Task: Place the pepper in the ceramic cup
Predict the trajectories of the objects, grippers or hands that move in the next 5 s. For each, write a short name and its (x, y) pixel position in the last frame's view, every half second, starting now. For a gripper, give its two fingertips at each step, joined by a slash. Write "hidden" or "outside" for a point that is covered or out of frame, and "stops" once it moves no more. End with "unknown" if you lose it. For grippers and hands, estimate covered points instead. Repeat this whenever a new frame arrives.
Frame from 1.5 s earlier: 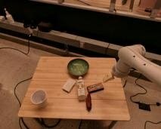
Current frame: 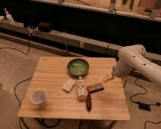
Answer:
dark red pepper: (89, 102) (89, 102) (89, 102) (89, 102) (89, 102) (89, 102) (89, 102) (89, 102) (88, 104) (84, 105) (84, 94)
robot's right gripper: (123, 83)/(105, 84) (123, 83)/(105, 84) (120, 85)/(102, 86) (116, 87)/(99, 87) (112, 90)/(95, 91) (106, 93)/(90, 94) (101, 97)/(85, 98) (96, 99)/(84, 100) (88, 101)/(82, 102) (85, 101)/(79, 102) (86, 92)/(80, 92)

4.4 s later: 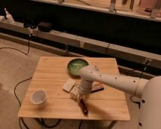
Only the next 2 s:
dark red pepper: (84, 107) (84, 96) (79, 83) (63, 76) (51, 80)
robot's right gripper: (85, 102)/(79, 103) (86, 95)/(80, 95) (80, 80)/(75, 80) (66, 72)/(60, 72) (54, 78)/(47, 78)

